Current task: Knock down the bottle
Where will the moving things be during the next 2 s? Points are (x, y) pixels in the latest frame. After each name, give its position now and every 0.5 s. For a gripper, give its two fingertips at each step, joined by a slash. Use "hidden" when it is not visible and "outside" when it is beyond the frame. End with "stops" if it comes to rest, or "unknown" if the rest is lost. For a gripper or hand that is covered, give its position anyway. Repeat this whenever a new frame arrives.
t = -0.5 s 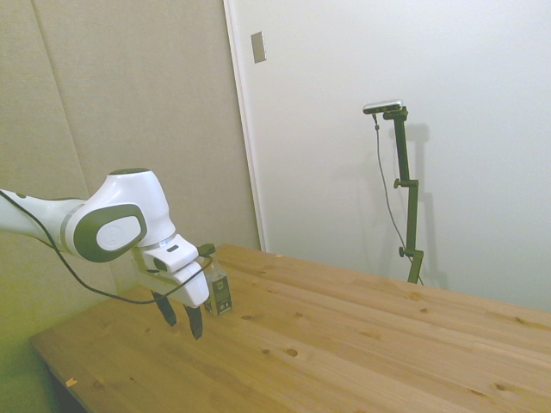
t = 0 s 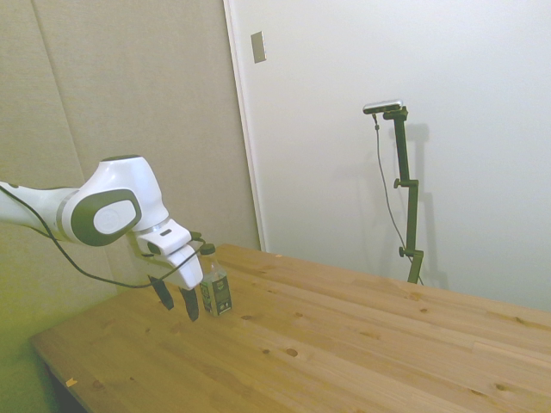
gripper: (193, 315)/(171, 305) (187, 288)/(176, 281) (194, 274)/(190, 271) (214, 255)/(214, 255) (232, 259)/(232, 259)

